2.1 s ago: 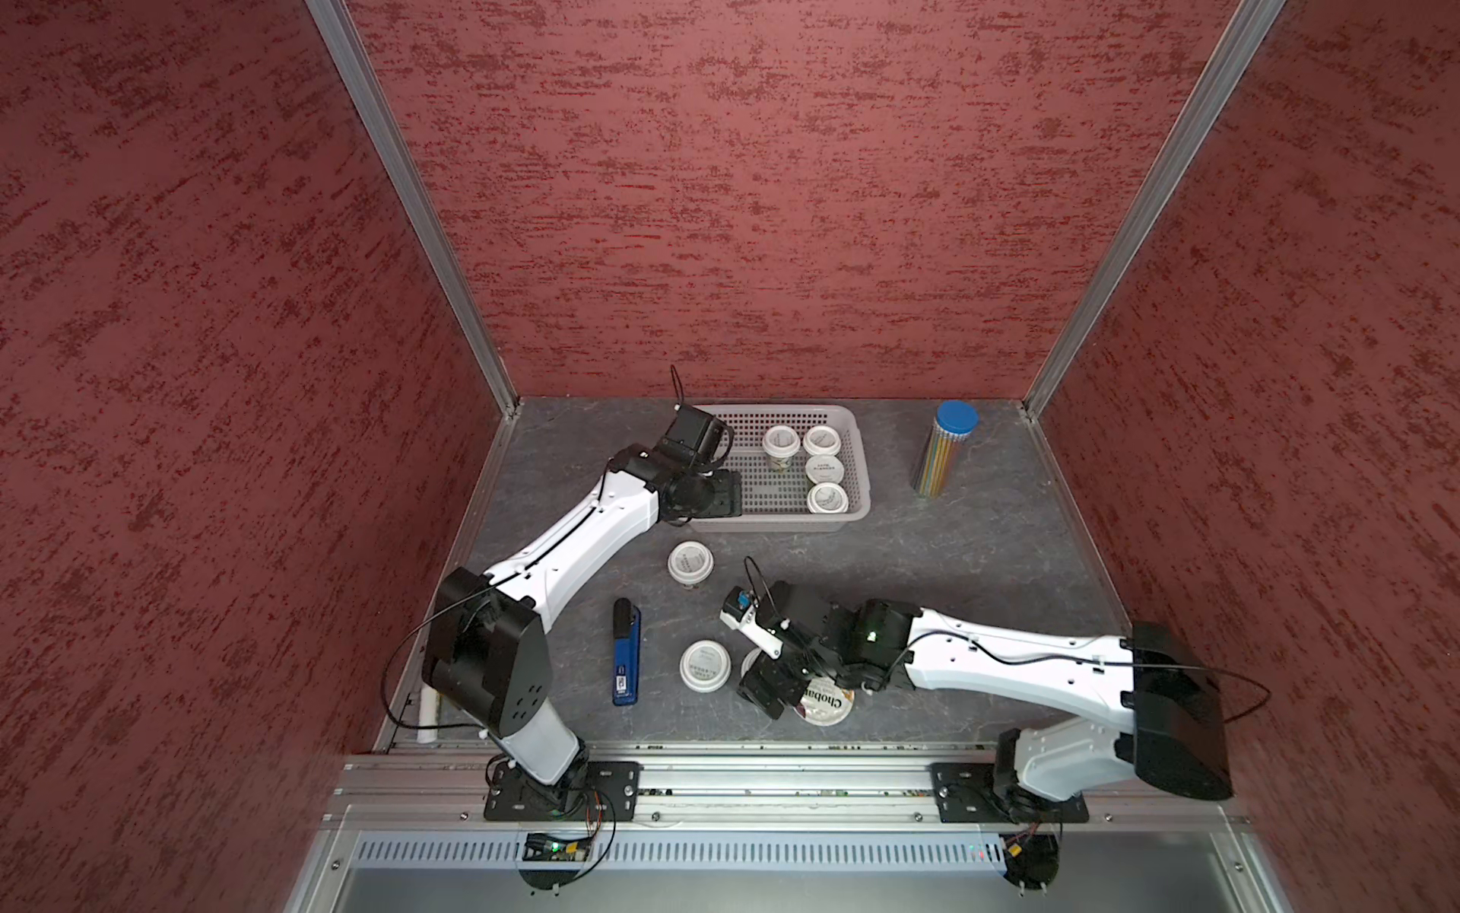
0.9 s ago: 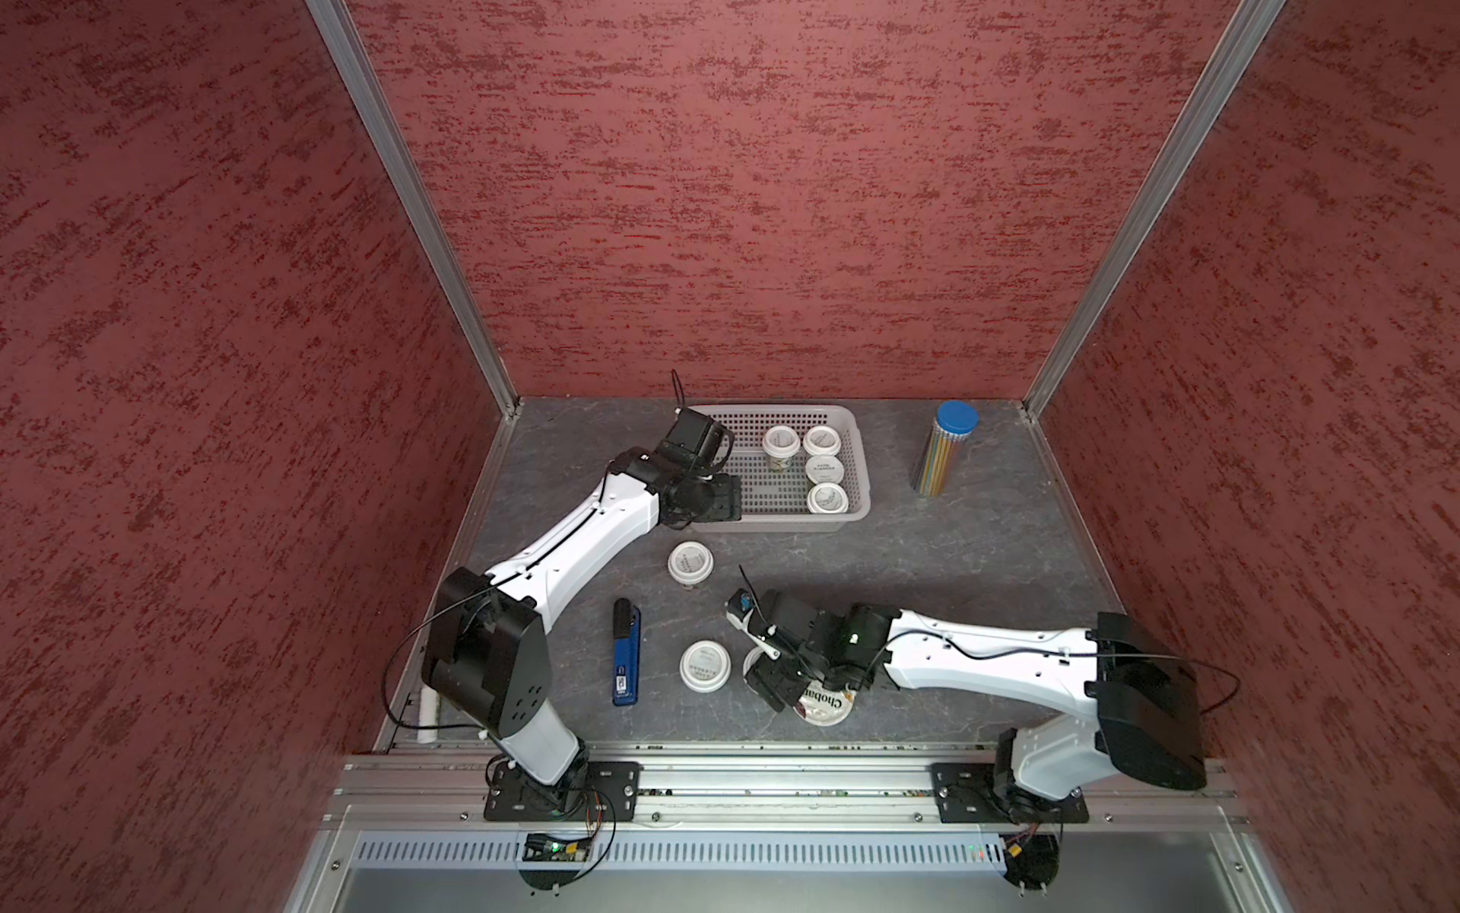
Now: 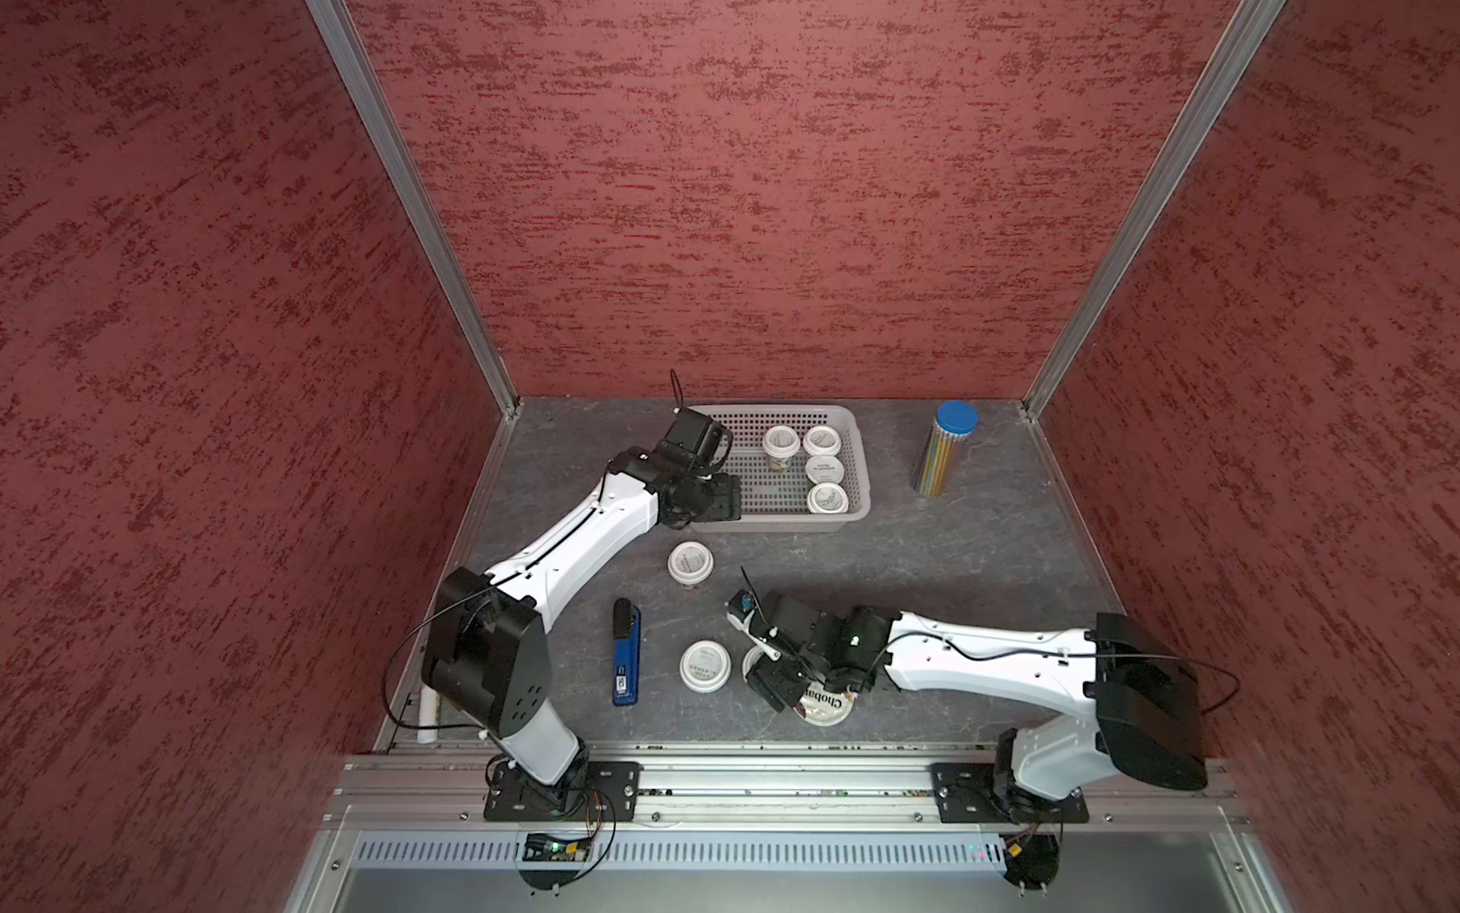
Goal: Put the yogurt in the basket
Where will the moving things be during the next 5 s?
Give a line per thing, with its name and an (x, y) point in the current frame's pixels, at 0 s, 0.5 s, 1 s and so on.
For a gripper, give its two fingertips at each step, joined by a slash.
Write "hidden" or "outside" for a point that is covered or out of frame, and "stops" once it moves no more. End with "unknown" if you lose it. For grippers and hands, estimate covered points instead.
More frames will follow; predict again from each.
green yogurt cup with white lid: (764, 666) (764, 666) (757, 625) (766, 532) hidden hidden hidden (780, 475) stops
robot's right gripper: (752, 685)/(779, 648) (752, 683)/(780, 647) (744, 640)/(775, 608) (756, 540)/(792, 517) (752, 473)/(787, 455) (762, 467)/(795, 452) (763, 470)/(796, 456) (767, 472)/(800, 458) stops

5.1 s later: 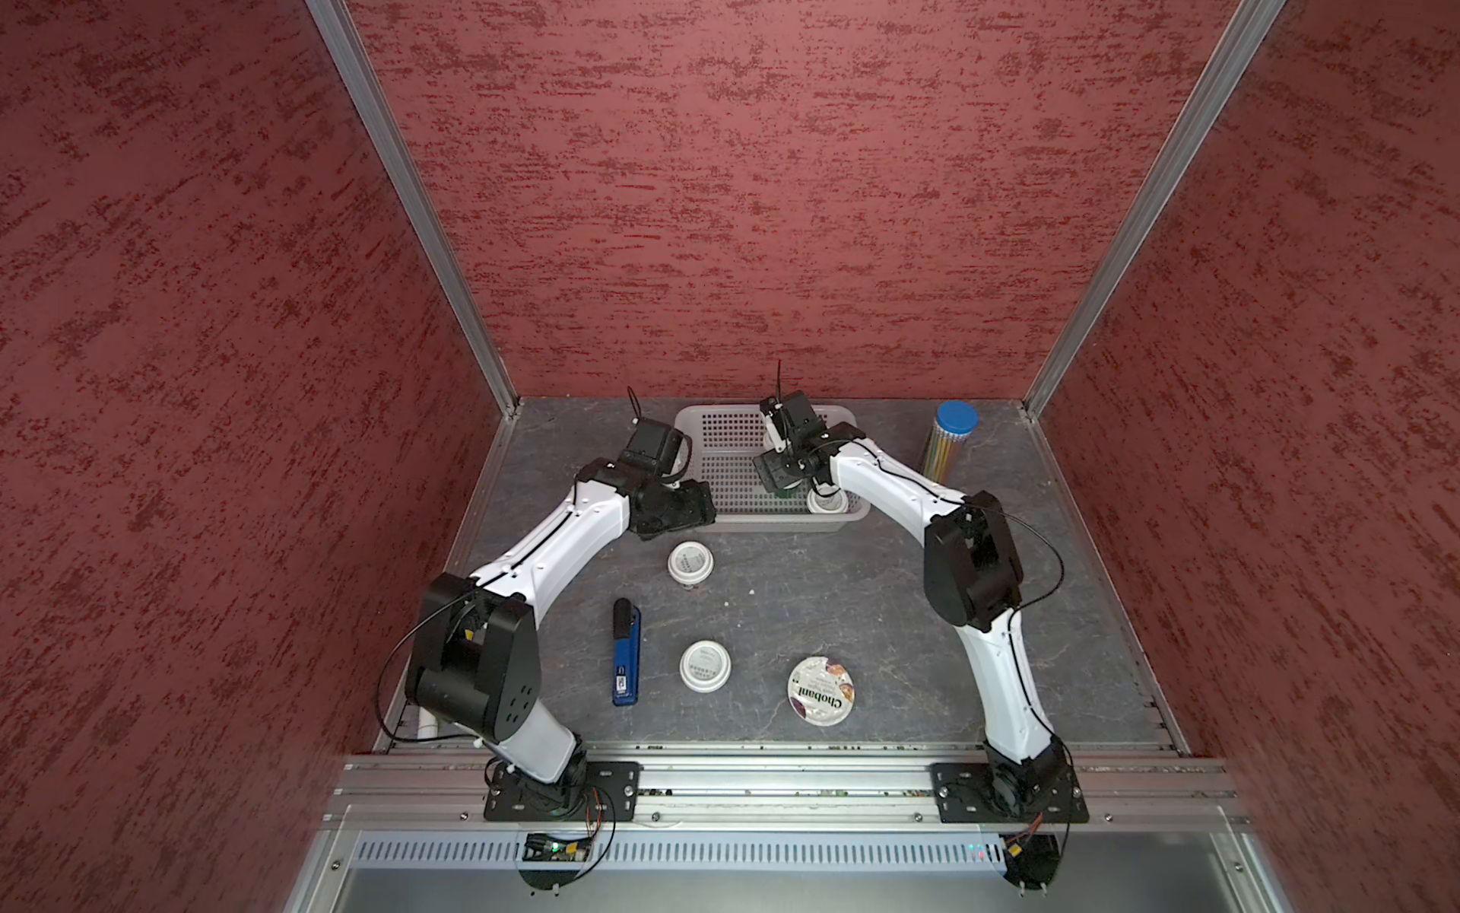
Chobani yogurt cup: (821, 689) (821, 689) (821, 689) (821, 689) (821, 689) (821, 689) (821, 689) (821, 689) (821, 689) hidden (789, 614)
robot's left gripper: (673, 524)/(714, 513) (673, 522)/(714, 512) (695, 529)/(737, 523) (697, 538)/(740, 534) (692, 535)/(736, 530) stops
robot's right gripper: (769, 469)/(808, 450) (767, 458)/(806, 441) (790, 539)/(830, 515) (796, 683)/(833, 644) (801, 719)/(844, 674) (807, 710)/(852, 668) (803, 695)/(849, 653) (809, 712)/(854, 668) (812, 725)/(858, 683) (797, 672)/(846, 639) (775, 646)/(824, 618)

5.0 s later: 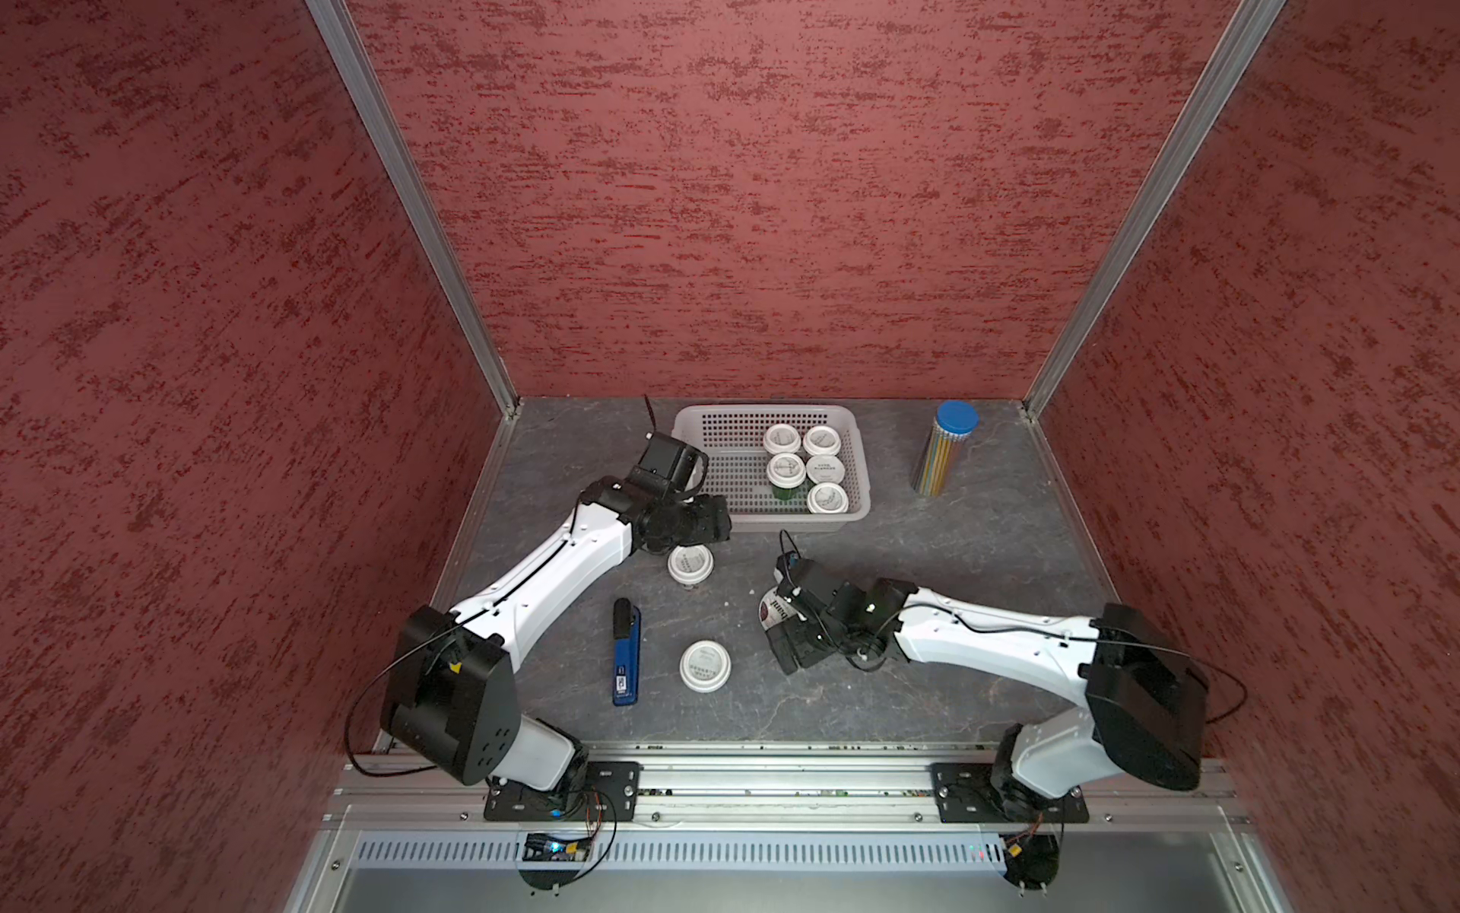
Chobani yogurt cup: (789, 614) (787, 614) (787, 614) (787, 614) (788, 613) (789, 609) (780, 543) (755, 468) (762, 481) (771, 486) (773, 493)
robot's left gripper: (685, 534)/(730, 526) (688, 534)/(732, 526) (696, 532)/(737, 524) (697, 533)/(738, 526) (698, 531)/(738, 524) (697, 531)/(738, 523) (684, 521)/(725, 511) (665, 501)/(705, 487) stops
robot's right gripper: (774, 646)/(823, 618) (796, 617)/(829, 611) (806, 603)/(818, 605) (807, 606)/(813, 607) (810, 607)/(812, 608) (813, 602)/(815, 603) (807, 534)/(809, 534) (782, 457)/(785, 457) (786, 468)/(789, 468) (794, 472)/(797, 472) (797, 483)/(802, 483)

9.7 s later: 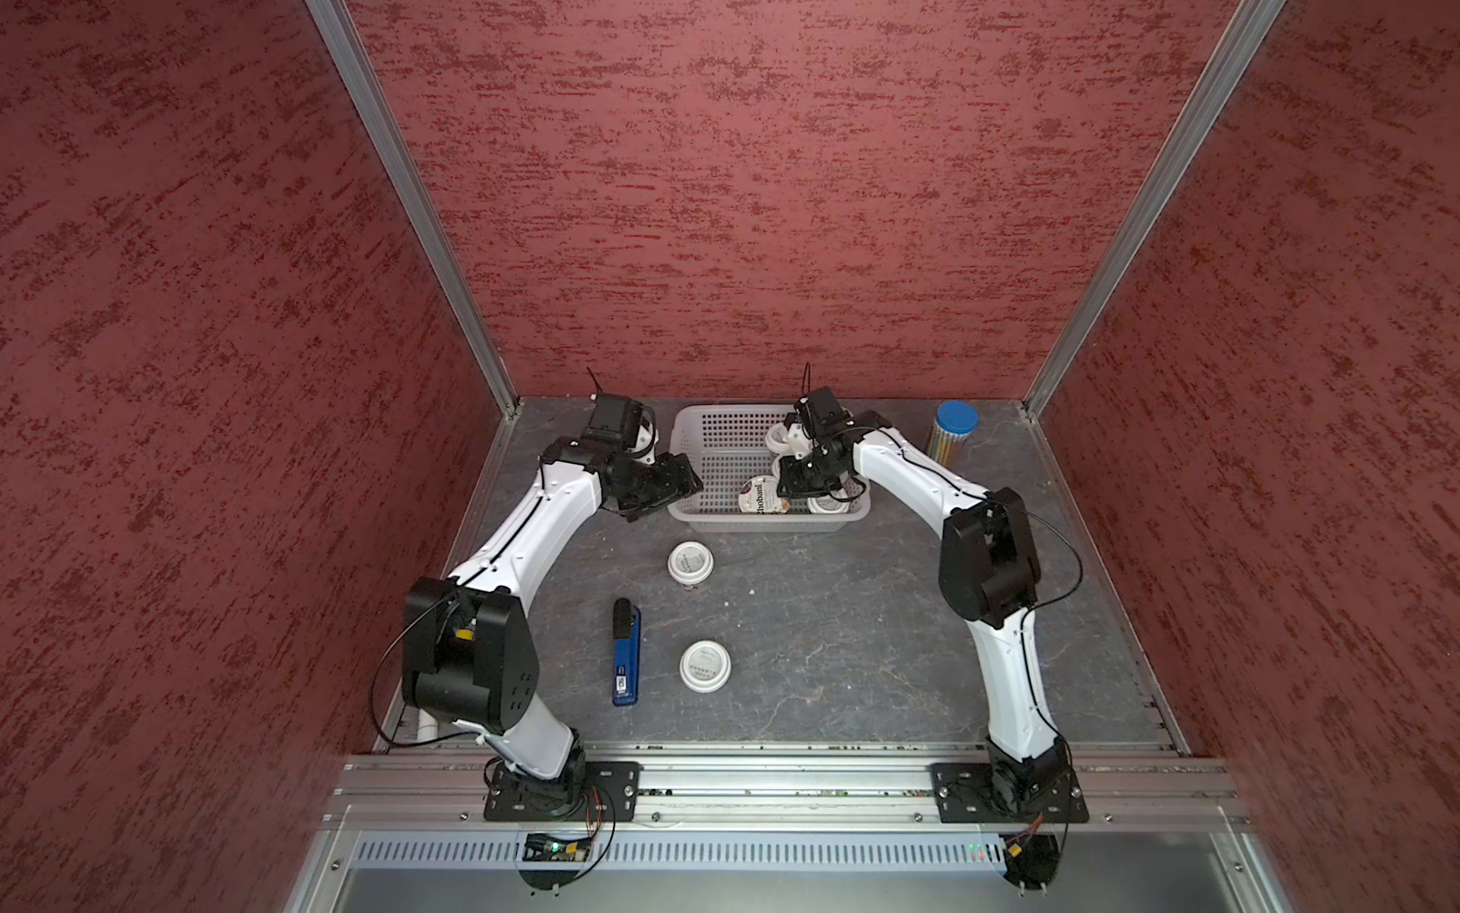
robot's left gripper: (663, 504)/(701, 487) (663, 504)/(701, 487) (663, 504)/(701, 487) (663, 504)/(701, 487) (662, 504)/(700, 487) (676, 521)/(721, 514) (680, 555)/(731, 554) (672, 564)/(719, 563) stops
robot's right gripper: (781, 491)/(795, 490) (779, 493)/(792, 491) (775, 496)/(789, 495) (772, 499)/(786, 497) (770, 499)/(789, 497) (778, 476)/(803, 469) (789, 569)/(813, 556) (779, 566)/(804, 553) stops

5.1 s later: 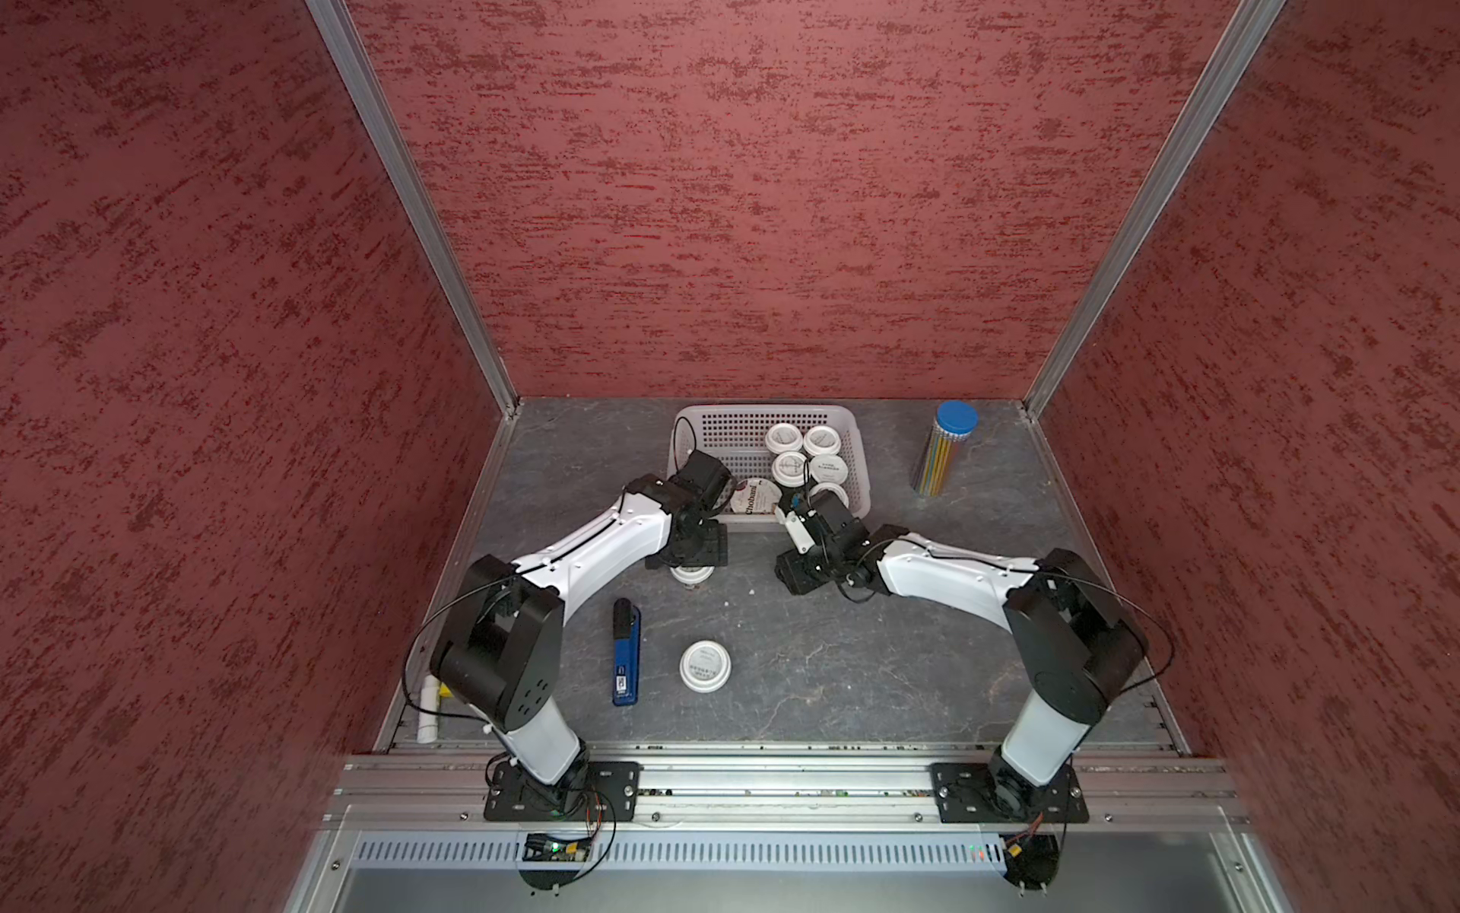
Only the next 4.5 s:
yogurt cup with white lid: (689, 561) (689, 561) (689, 561) (698, 527) (713, 461) (727, 433) (736, 430) (740, 433) (746, 438) (751, 441)
robot's left gripper: (669, 558)/(715, 556) (672, 560)/(712, 559) (672, 560)/(710, 560) (679, 528)/(718, 528) (697, 449)/(733, 447) (708, 427)/(743, 424) (720, 426)/(753, 423) (726, 433)/(759, 430) stops

